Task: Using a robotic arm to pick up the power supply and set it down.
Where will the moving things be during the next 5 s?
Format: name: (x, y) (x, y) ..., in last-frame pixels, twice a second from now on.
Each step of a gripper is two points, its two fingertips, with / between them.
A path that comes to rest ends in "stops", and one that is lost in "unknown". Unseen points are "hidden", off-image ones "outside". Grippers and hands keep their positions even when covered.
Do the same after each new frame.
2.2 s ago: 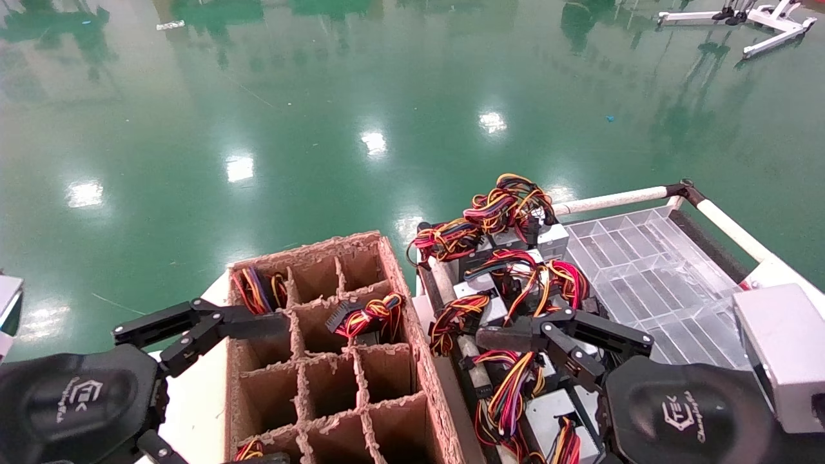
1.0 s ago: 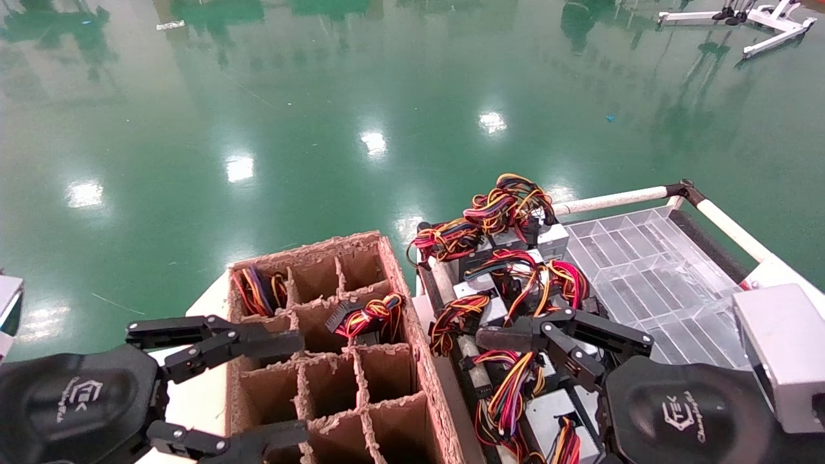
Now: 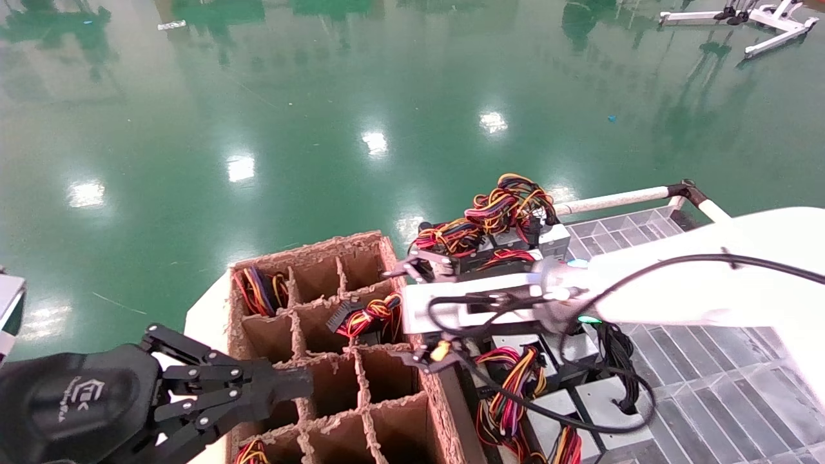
grey power supply with coloured cables: (370, 331) (370, 331) (370, 331) (369, 329) (364, 292) (368, 227) (423, 193) (508, 184) (567, 189) (610, 202) (592, 200)
cardboard divider sheet: (329, 389) (329, 389) (329, 389) (327, 389) (326, 361) (319, 301) (340, 315) (384, 384) (403, 412) stops
robot's left gripper: (310, 380)/(310, 370) (310, 382)/(310, 368) (307, 404)/(306, 350) (294, 438)/(294, 328) (285, 454)/(285, 319) stops
robot's right gripper: (395, 348)/(391, 289) (378, 337)/(369, 288) (375, 328)/(370, 298) (375, 310)/(373, 299) (378, 247)/(378, 239) (380, 154)/(380, 144) (423, 65)/(425, 53) (531, 46)/(534, 34) (634, 46)/(638, 34) (652, 74)/(655, 64) (617, 97)/(619, 88)

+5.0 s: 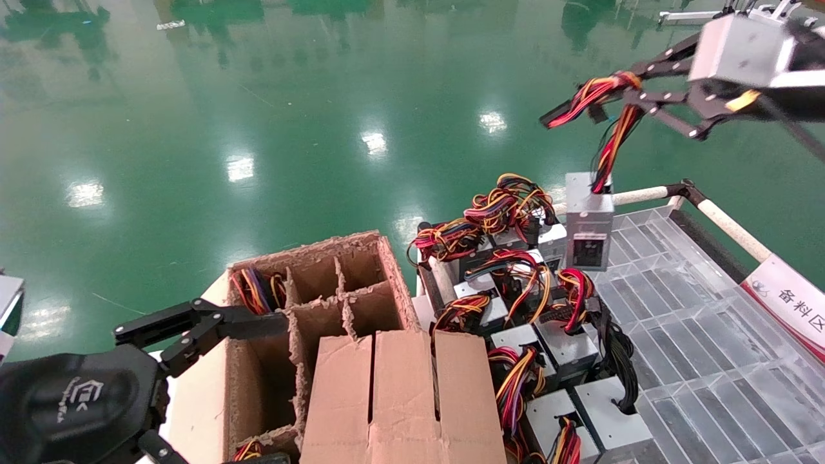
grey power supply with coloured cables: (592, 200) (576, 211) (572, 228) (568, 235) (569, 239) (580, 243) (592, 247) (604, 252) (609, 256) (609, 261) (612, 266)
clear plastic compartment tray: (691, 340) (691, 340) (691, 340) (697, 338) (701, 339) (704, 344) (707, 350) (709, 354) (706, 354) (700, 351) (699, 351)
robot's right gripper: (617, 97)/(619, 88) (593, 124)/(596, 116) (586, 150)/(588, 143) (583, 168)/(585, 161) (602, 182)/(605, 176) (635, 201)/(638, 194) (656, 218)/(658, 211) (680, 226)/(682, 219) (689, 232)/(691, 225) stops

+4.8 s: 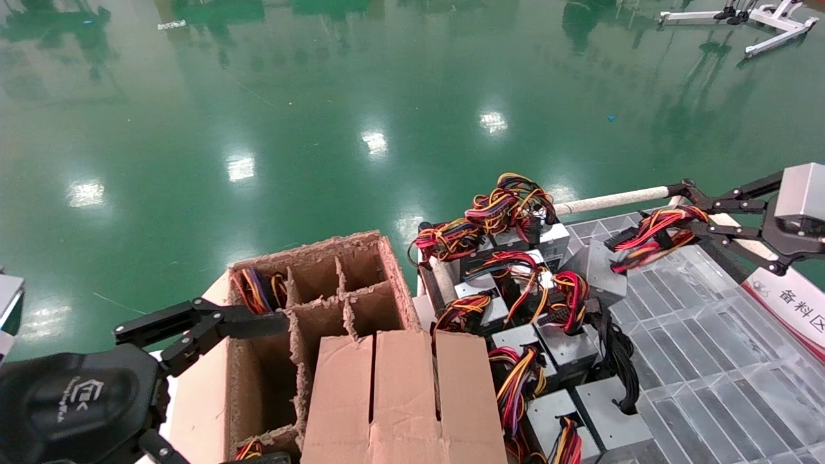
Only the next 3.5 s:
grey power supply with coloured cables: (610, 263) (615, 268) (623, 275) (627, 283) (614, 286) (596, 286) (588, 290) (585, 291)
robot's right gripper: (687, 231)/(689, 224) (692, 235)/(694, 227) (707, 240)/(708, 233) (694, 240)/(695, 233) (649, 234)/(650, 227) (632, 231)/(634, 221) (636, 240)/(640, 214) (607, 255)/(618, 207)

